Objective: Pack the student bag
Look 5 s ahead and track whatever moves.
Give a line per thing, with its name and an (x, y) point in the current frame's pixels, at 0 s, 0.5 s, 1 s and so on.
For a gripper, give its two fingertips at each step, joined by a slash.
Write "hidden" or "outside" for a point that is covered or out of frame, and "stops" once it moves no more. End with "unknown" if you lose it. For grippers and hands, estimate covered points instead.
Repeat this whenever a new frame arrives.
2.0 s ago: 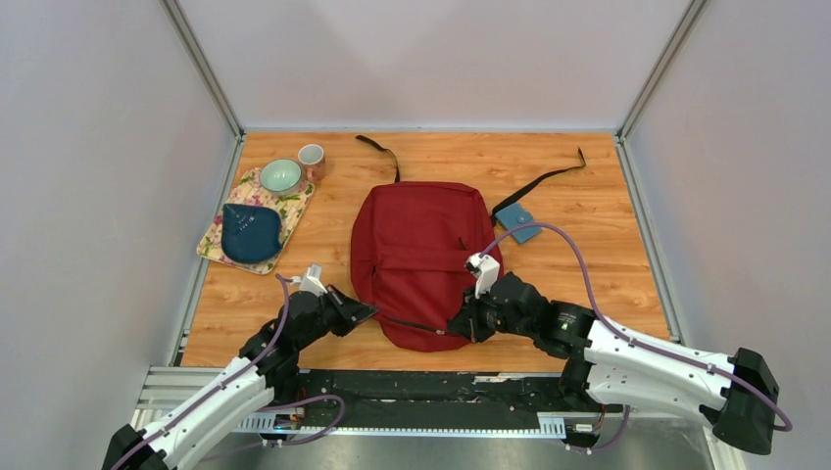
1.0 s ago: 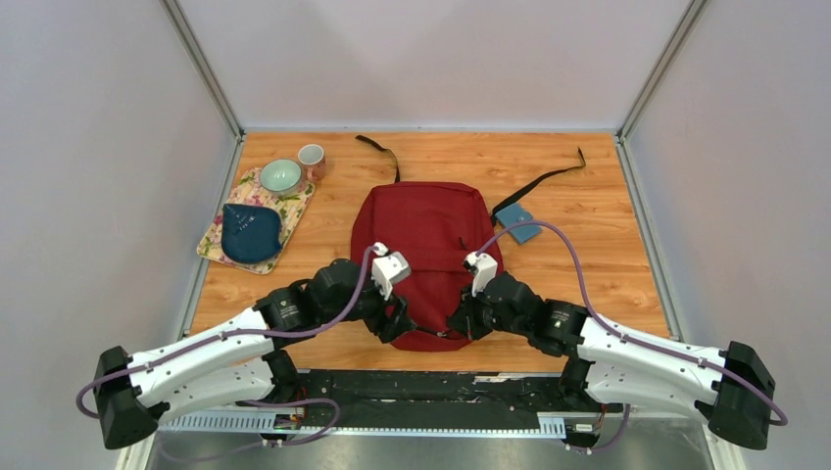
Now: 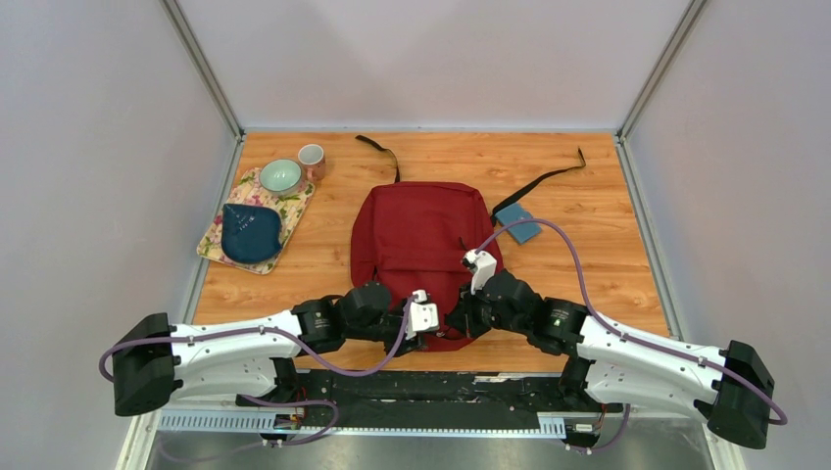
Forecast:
left gripper: (430, 332)/(426, 347) (423, 335)/(422, 341) (411, 332)/(409, 339) (420, 332)/(402, 345) (446, 326)/(437, 343) (446, 332)/(443, 342) (436, 340)/(435, 346) (433, 346)/(432, 352) (439, 344)/(436, 356) (455, 344)/(451, 358) (456, 345)/(453, 355)
right gripper: (445, 321)/(447, 325) (449, 322)/(451, 326) (458, 318)/(460, 322) (460, 316)/(462, 320) (463, 313)/(464, 317) (467, 311)/(468, 315) (472, 307)/(473, 311) (474, 307)/(475, 311) (478, 316)/(479, 320) (477, 317)/(478, 321) (473, 307)/(475, 311)

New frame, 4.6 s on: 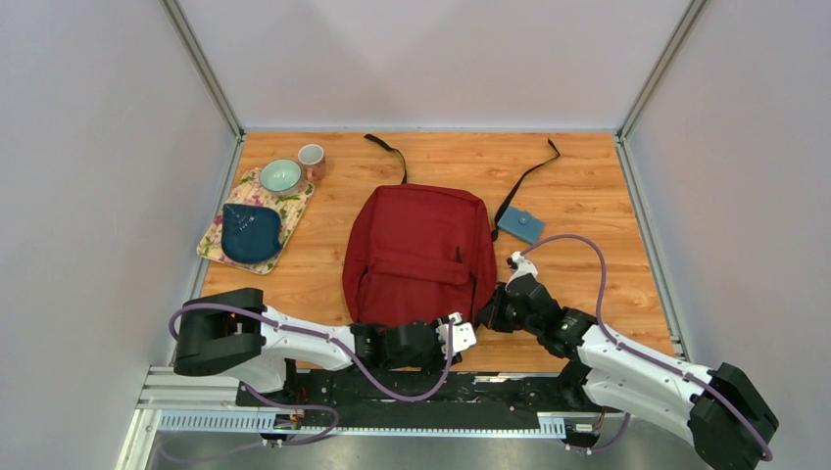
left gripper: (460, 344)/(456, 358) (455, 345)/(452, 354) (445, 347)/(444, 352) (439, 347)/(438, 352) (448, 348)/(446, 353) (461, 348)/(458, 355) (457, 332)/(442, 353) (473, 279)/(458, 308) (482, 245)/(468, 277) (478, 249)/(468, 275) (474, 254)/(468, 273)
right gripper: (476, 317)/(478, 321) (472, 304)/(474, 308) (470, 287)/(471, 291) (473, 277)/(475, 281) (479, 270)/(480, 274) (488, 270)/(494, 277) (491, 275)/(508, 288) (491, 283)/(508, 298) stops

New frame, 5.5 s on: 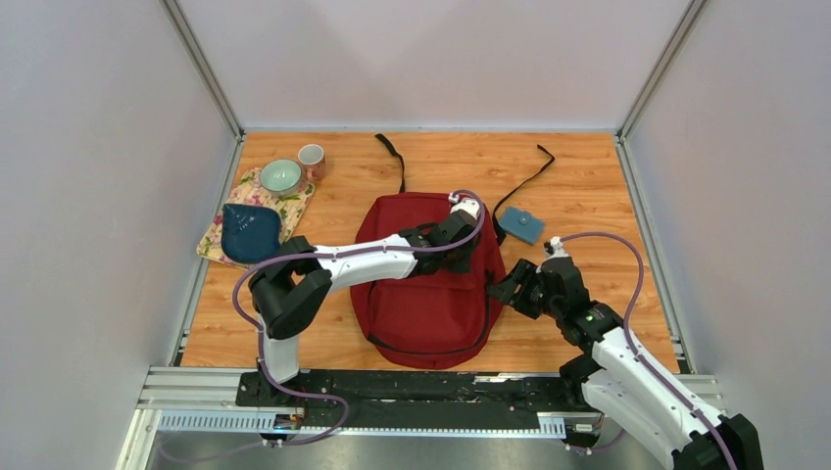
left gripper: (470, 258)/(466, 271) (463, 265)/(459, 275) (461, 268)/(457, 273) (461, 269)/(457, 273) (459, 269)/(455, 274) (450, 270)/(446, 274) (400, 275)/(396, 279) (375, 277)/(370, 288) (373, 267)/(365, 298) (369, 255)/(359, 292) (346, 240)/(342, 282)
right gripper: (491, 288)/(508, 304) (485, 286)/(503, 299) (470, 278)/(485, 288) (470, 275)/(479, 283) (475, 275)/(478, 279) (476, 274)/(478, 278) (476, 274)/(477, 278) (478, 271)/(483, 277) (485, 263)/(503, 275) (489, 254)/(513, 267) (513, 225)/(534, 241)

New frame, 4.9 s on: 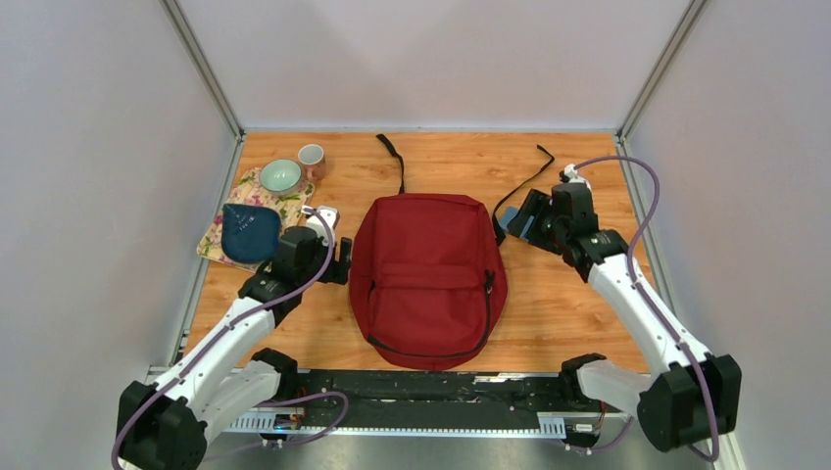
blue wallet: (521, 225) (521, 225) (520, 224) (522, 222) (528, 219) (534, 216) (521, 218) (468, 240) (434, 255) (421, 256) (419, 259)
left gripper: (348, 240)/(344, 282) (334, 239)/(331, 280) (335, 239)/(332, 281) (336, 241)/(332, 283) (335, 242)/(332, 284) (334, 243)/(332, 285) (360, 252)/(347, 281) (393, 251)/(370, 273) (406, 248)/(390, 262) (405, 252)/(402, 263) (408, 254)/(406, 259)
right gripper: (509, 226)/(530, 241) (536, 217)/(561, 238) (529, 218)/(544, 235) (531, 219)/(541, 230) (539, 216)/(545, 223) (547, 212)/(550, 217) (535, 213)/(537, 217) (485, 231)/(486, 235) (452, 243)/(453, 247) (441, 244)/(442, 248) (438, 243)/(441, 249)

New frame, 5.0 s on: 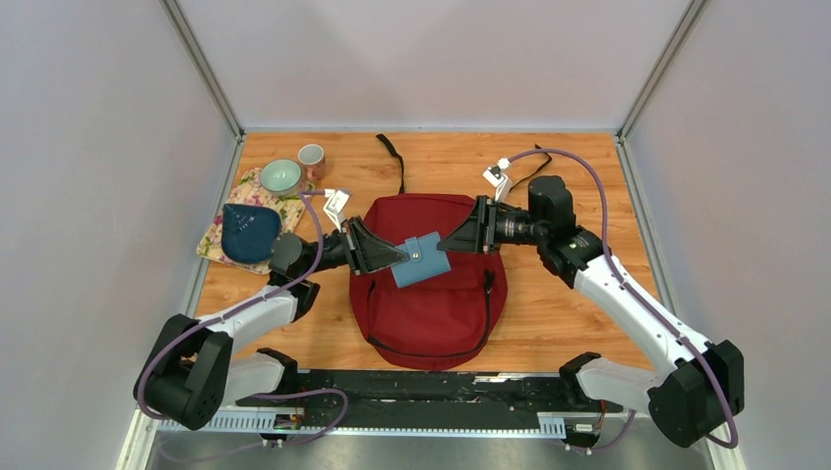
blue wallet: (419, 260) (399, 247) (391, 251) (395, 251) (396, 251) (403, 255) (410, 260) stops
left gripper: (408, 254)/(406, 258) (389, 245)/(388, 249) (382, 249)/(381, 253) (384, 252)/(383, 254) (386, 252)/(385, 255) (395, 255)/(389, 260) (404, 259)/(394, 265) (404, 266)/(399, 270) (404, 269)/(403, 273) (401, 269)/(400, 273) (404, 273)/(395, 279)
right gripper: (438, 243)/(441, 249) (447, 253)/(466, 261) (412, 270)/(431, 279) (393, 262)/(408, 271) (391, 257)/(395, 262) (400, 262)/(403, 266) (408, 266)/(411, 270) (410, 268)/(413, 272) (406, 269)/(414, 275) (409, 267)/(416, 274) (414, 267)/(417, 271)

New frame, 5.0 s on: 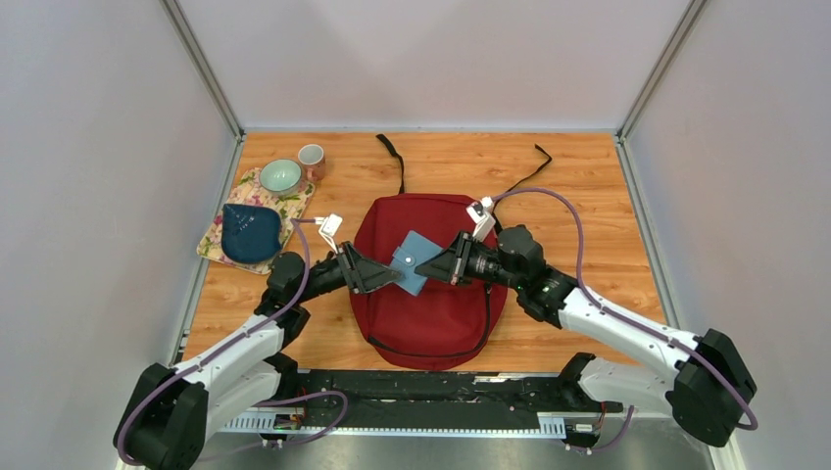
blue wallet: (415, 262) (483, 245) (495, 249) (496, 251) (496, 252) (496, 253) (496, 253) (496, 254) (496, 254) (494, 261) (478, 269)
left gripper: (404, 273)/(395, 279) (407, 247)/(386, 261) (426, 263)/(404, 268) (429, 278)/(415, 281) (423, 271)/(411, 279) (418, 249)/(397, 265) (427, 244)/(410, 263) (436, 262)/(424, 274) (435, 264)/(428, 272) (428, 255)/(424, 262) (430, 248)/(426, 255)
right gripper: (414, 267)/(417, 271) (479, 252)/(482, 256) (490, 257)/(493, 261) (491, 258)/(493, 262) (490, 259)/(493, 263) (490, 260)/(492, 264) (491, 260)/(493, 264) (491, 261)/(493, 265) (491, 261)/(493, 265) (488, 267)/(491, 271) (474, 276)/(476, 280)

